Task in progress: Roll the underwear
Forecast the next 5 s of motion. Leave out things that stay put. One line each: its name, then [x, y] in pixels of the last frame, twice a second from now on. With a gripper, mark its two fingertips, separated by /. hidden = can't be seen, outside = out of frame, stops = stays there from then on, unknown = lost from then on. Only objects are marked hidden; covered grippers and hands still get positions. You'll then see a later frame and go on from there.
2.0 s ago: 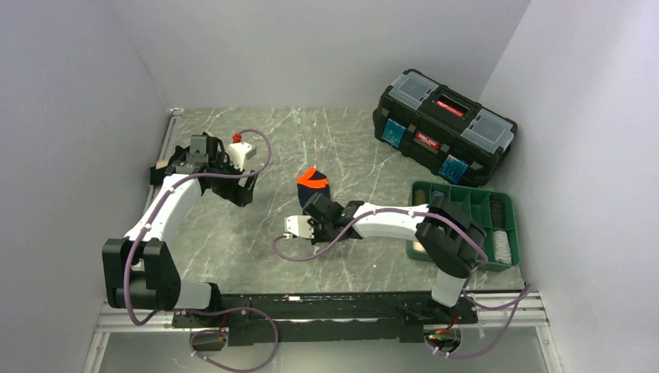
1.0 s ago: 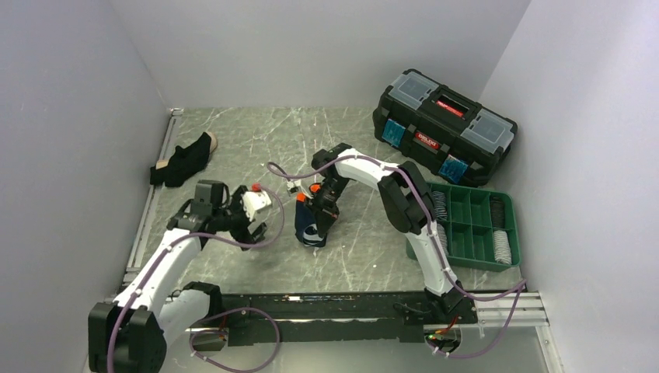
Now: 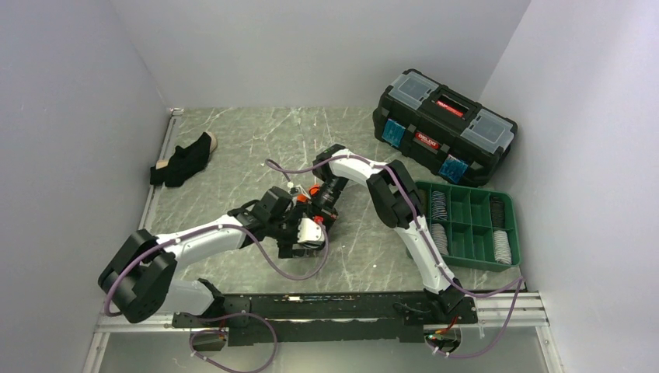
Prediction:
robot's left gripper: [305, 222]/[303, 252] [312, 228]/[310, 251] [309, 239]/[309, 245] [308, 244]/[308, 244] [305, 244]/[305, 244] [306, 239]/[306, 239] stops
robot's right gripper: [319, 241]/[319, 241] [320, 241]/[320, 241] [320, 242]/[320, 242] [321, 243]/[322, 240] [332, 227]/[333, 224] [350, 209]/[353, 205] [343, 213]/[347, 203] [317, 240]/[317, 224] [317, 242]/[315, 229] [317, 239]/[316, 235] [317, 239]/[317, 238]

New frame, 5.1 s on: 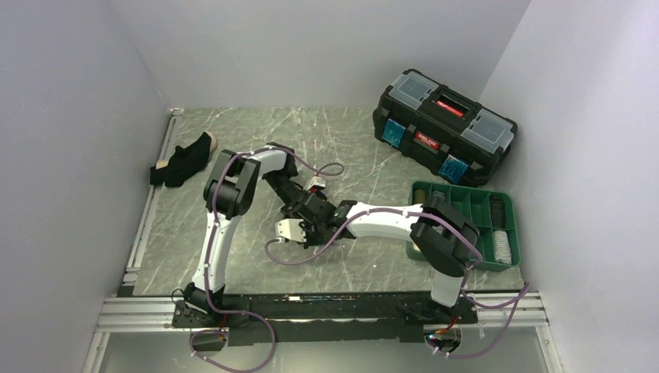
robot's left gripper: [303, 234]/[307, 233] [284, 228]/[288, 228] [253, 217]/[258, 219] [241, 220]/[247, 227] [255, 211]/[264, 230] [296, 216]/[298, 241] [303, 223]/[302, 246] [303, 233]/[303, 240] stops
robot's right gripper: [317, 239]/[317, 238] [320, 245]/[319, 244] [318, 241]/[318, 241] [314, 239]/[314, 239] [314, 240]/[314, 240] [314, 240]/[314, 240] [314, 241]/[314, 240] [314, 241]/[314, 240] [318, 241]/[319, 238] [331, 228]/[333, 223] [346, 209]/[350, 202]

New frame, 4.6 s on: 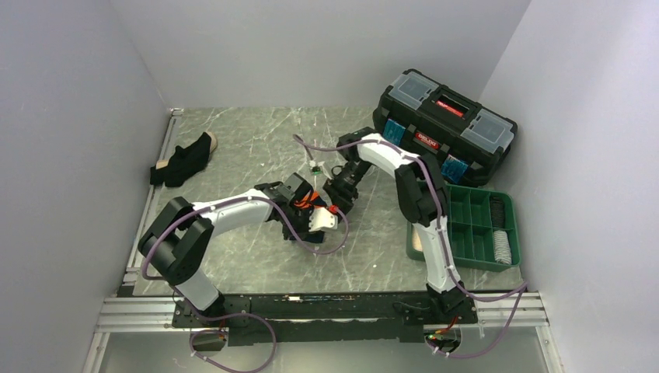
robot's left gripper: [303, 238]/[303, 238] [303, 235]/[303, 236] [303, 236]/[303, 236] [304, 242]/[304, 242] [304, 242]/[304, 242] [304, 243]/[304, 243] [301, 243]/[303, 243] [288, 241]/[291, 242] [260, 226]/[265, 229] [236, 203]/[248, 213] [280, 215]/[286, 239]
robot's right gripper: [336, 223]/[338, 217] [347, 204]/[353, 196] [348, 202]/[354, 190] [323, 234]/[322, 216] [316, 249]/[313, 230] [313, 244]/[311, 234] [312, 244]/[312, 240] stops

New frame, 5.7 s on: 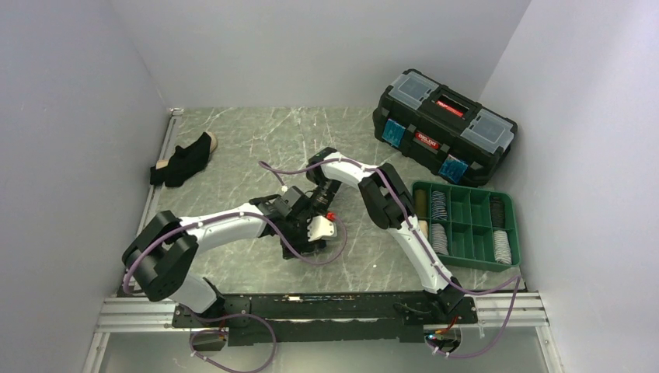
robot's left gripper: [300, 235]/[301, 256] [301, 245]/[301, 246] [301, 244]/[301, 247] [300, 242]/[301, 244] [299, 240]/[299, 240] [297, 241]/[298, 241] [297, 241]/[298, 241] [294, 242]/[295, 242] [283, 238]/[286, 239] [254, 232]/[259, 236] [222, 225]/[232, 232]
robot's right gripper: [315, 245]/[315, 244] [315, 246]/[315, 245] [326, 239]/[327, 234] [346, 221]/[349, 213] [338, 219]/[341, 205] [319, 239]/[317, 221] [313, 243]/[309, 226] [309, 238]/[308, 234] [306, 243]/[306, 239] [304, 248]/[303, 245] [303, 246]/[303, 244]

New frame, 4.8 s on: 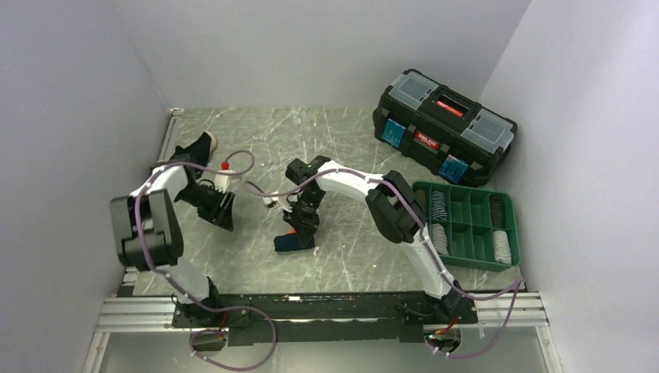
robot's left gripper: [226, 225]/[234, 229] [238, 217]/[250, 235] [285, 230]/[288, 255] [293, 236]/[294, 262] [296, 249]/[295, 253] [298, 247]/[297, 252] [297, 245]/[297, 249] [295, 241]/[295, 244] stops
robot's right gripper: [303, 247]/[303, 245] [304, 248]/[304, 248] [306, 252]/[306, 252] [307, 253]/[307, 253] [308, 254]/[309, 254] [323, 241]/[326, 238] [346, 211]/[350, 206] [354, 205]/[358, 194] [332, 238]/[332, 220] [314, 248]/[312, 228] [309, 248]/[307, 228]

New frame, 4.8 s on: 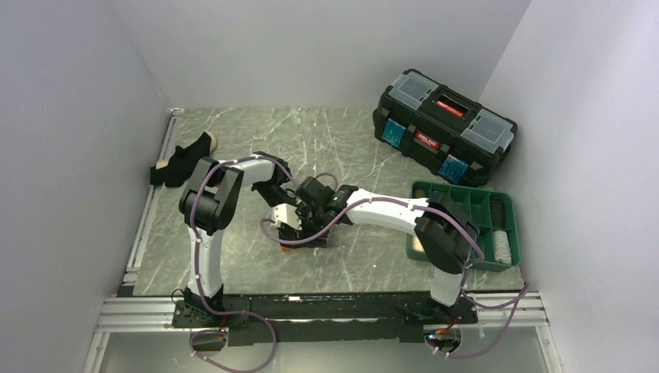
navy underwear with orange waistband: [300, 237] [300, 237] [297, 238] [295, 239] [293, 240] [291, 240] [294, 241] [325, 217] [368, 186] [435, 179] [454, 183]
robot's left gripper: [295, 242]/[296, 244] [295, 242]/[296, 244] [294, 245]/[294, 246] [294, 246]/[294, 247] [294, 246]/[293, 247] [292, 247]/[291, 248] [291, 236]/[291, 238] [281, 212]/[284, 218] [299, 171]/[311, 185] [377, 178]/[392, 188] [398, 198]/[414, 201]
robot's right gripper: [309, 247]/[308, 226] [307, 250]/[306, 229] [304, 252]/[303, 232] [304, 250]/[304, 230] [302, 251]/[301, 232] [300, 247]/[299, 238] [304, 249]/[304, 239] [326, 235]/[327, 226] [387, 197]/[392, 188] [445, 196]/[456, 192] [457, 200]/[469, 198]

